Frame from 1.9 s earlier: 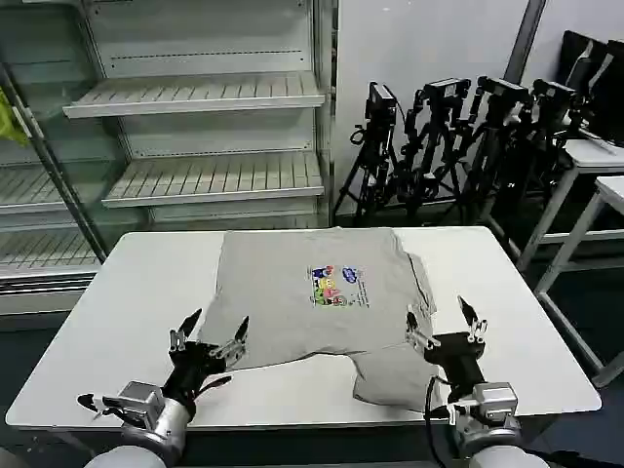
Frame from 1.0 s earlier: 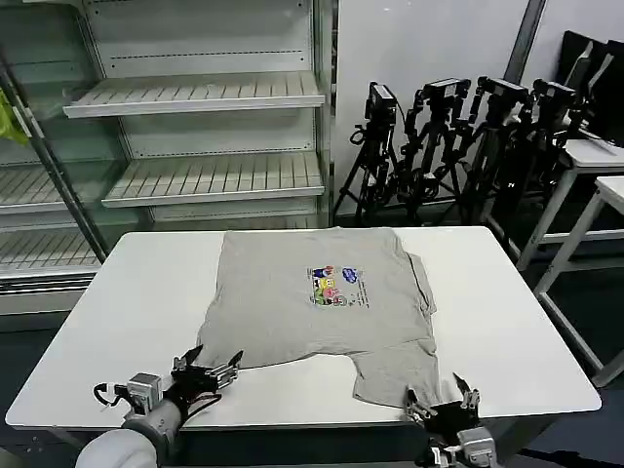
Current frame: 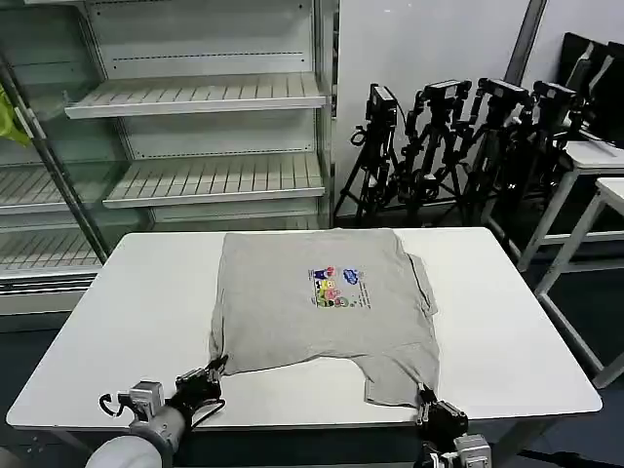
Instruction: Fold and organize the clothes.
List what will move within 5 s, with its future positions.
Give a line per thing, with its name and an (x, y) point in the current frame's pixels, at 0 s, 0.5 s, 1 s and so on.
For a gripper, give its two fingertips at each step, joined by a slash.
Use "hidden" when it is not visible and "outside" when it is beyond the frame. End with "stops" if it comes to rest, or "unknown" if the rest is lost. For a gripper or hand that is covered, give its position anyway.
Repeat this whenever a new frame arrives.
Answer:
gray printed T-shirt: (329, 307) (330, 315) (331, 318) (328, 304) (324, 295) (321, 288) (320, 286) (320, 286) (323, 290) (333, 298) (340, 326)
robot's left gripper: (225, 358)/(227, 358) (224, 356)/(226, 356) (211, 355)/(213, 355) (209, 341)/(211, 341) (208, 317)/(211, 317) (214, 308)/(216, 308) (203, 307)/(235, 309) (201, 316)/(233, 317) (221, 325)/(224, 325) (224, 339)/(227, 339) (224, 375)/(227, 375)
robot's right gripper: (422, 390)/(422, 390) (431, 386)/(431, 386) (450, 377)/(450, 377) (453, 330)/(453, 330) (439, 296)/(439, 296) (413, 272)/(413, 272) (385, 274)/(416, 264) (396, 295)/(427, 287) (419, 319)/(419, 319) (425, 334)/(425, 334) (438, 362)/(438, 362)

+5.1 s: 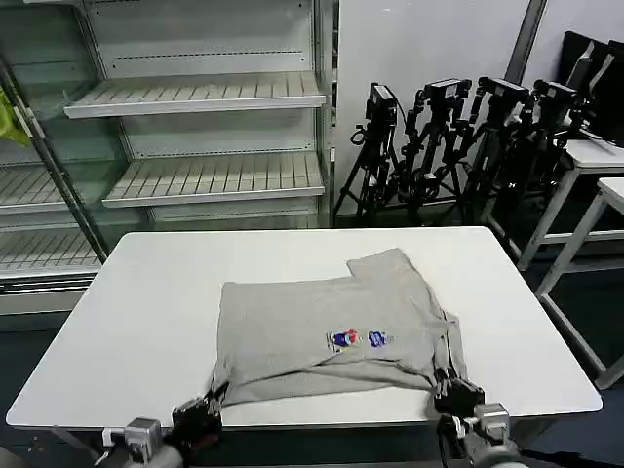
gray printed T-shirt: (341, 332) (339, 346) (338, 351) (338, 351) (338, 351) (338, 351) (339, 352) (339, 352) (339, 349) (340, 354) (341, 360)
robot's left gripper: (224, 385)/(227, 385) (196, 393)/(234, 398) (189, 347)/(225, 351) (205, 302)/(237, 304) (215, 288)/(245, 289) (215, 290)/(244, 291) (230, 299)/(231, 299) (236, 306)/(238, 306) (231, 291)/(233, 291) (223, 285)/(225, 285) (222, 307)/(224, 307)
robot's right gripper: (441, 368)/(441, 368) (437, 356)/(477, 349) (433, 307)/(471, 302) (409, 267)/(441, 262) (396, 254)/(425, 250) (387, 262)/(412, 258) (398, 265)/(398, 265) (398, 263)/(398, 263) (398, 243)/(398, 243) (415, 241)/(415, 241) (438, 270)/(438, 270)

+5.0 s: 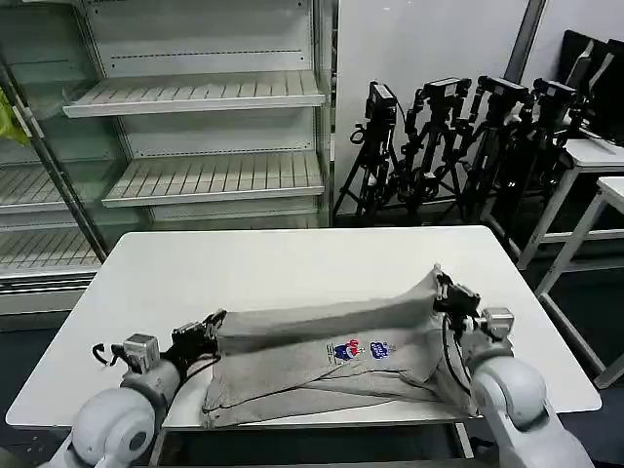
gray printed T-shirt: (341, 360) (343, 372) (343, 372) (343, 372) (344, 372) (345, 371) (338, 370) (298, 366) (294, 365) (296, 364) (306, 364)
robot's left gripper: (222, 307)/(224, 307) (227, 341)/(230, 341) (207, 345)/(242, 350) (195, 362)/(232, 359) (205, 376)/(237, 369) (230, 377)/(233, 376) (225, 370)/(227, 369) (164, 349)/(167, 348) (157, 332)/(159, 331) (245, 326)/(246, 325) (304, 326)/(305, 325)
robot's right gripper: (438, 270)/(438, 270) (437, 308)/(449, 308) (437, 324)/(473, 321) (445, 330)/(485, 328) (445, 334)/(487, 332) (445, 335)/(486, 334) (446, 333)/(488, 333) (446, 331)/(488, 331) (444, 334)/(486, 334) stops

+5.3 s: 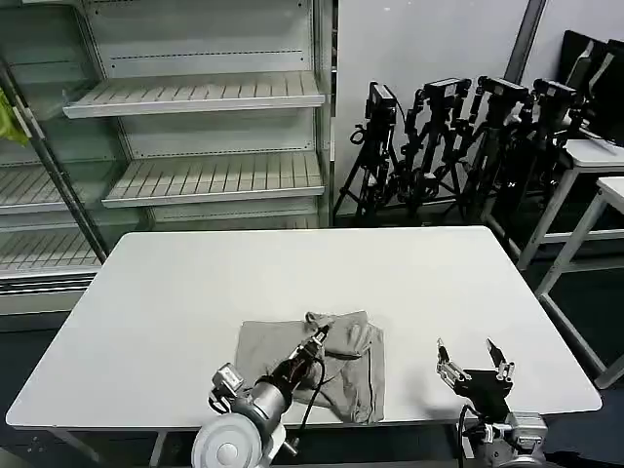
gray printed T-shirt: (312, 365) (312, 365) (312, 365) (312, 365) (312, 365) (317, 365) (313, 365) (261, 356) (171, 328) (171, 315) (232, 318)
robot's left gripper: (311, 336)/(329, 317) (302, 326)/(320, 308) (233, 339)/(255, 325) (227, 352)/(248, 339) (246, 355)/(267, 343) (264, 354)/(266, 353) (265, 354)/(267, 353) (235, 338)/(236, 337) (111, 296)/(114, 295) (141, 281)/(144, 281) (263, 301)/(265, 301)
robot's right gripper: (443, 336)/(483, 335) (440, 334)/(479, 333) (429, 332)/(468, 330) (432, 333)/(471, 330) (438, 333)/(478, 331) (442, 333)/(483, 331) (443, 331)/(484, 329) (438, 326)/(479, 323) (426, 314)/(466, 311) (420, 314)/(460, 311) (427, 326)/(467, 324)

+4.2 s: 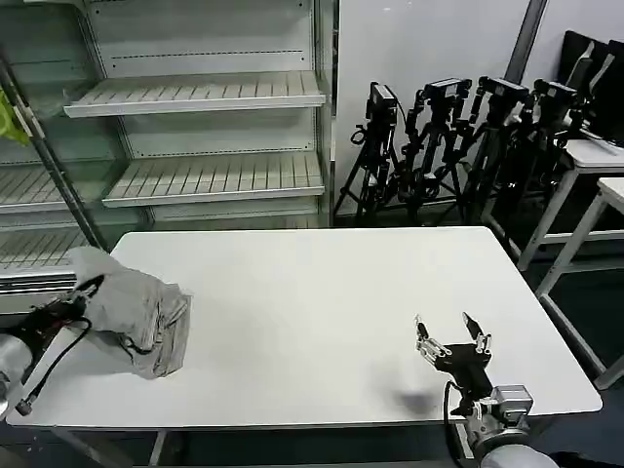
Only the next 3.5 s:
gray printed T-shirt: (134, 314) (195, 316) (257, 319) (294, 318) stops
robot's left gripper: (92, 277)/(95, 276) (196, 297)/(198, 297) (297, 298)/(299, 298) (339, 287)/(368, 285) (326, 264)/(355, 264) (217, 280)/(253, 279) (182, 300)/(224, 300) (178, 308)/(222, 309)
robot's right gripper: (422, 313)/(461, 310) (423, 318)/(462, 316) (430, 328)/(471, 327) (434, 327)/(475, 326) (441, 316)/(482, 314) (439, 314)/(481, 312) (436, 311)/(479, 309) (433, 310)/(476, 307)

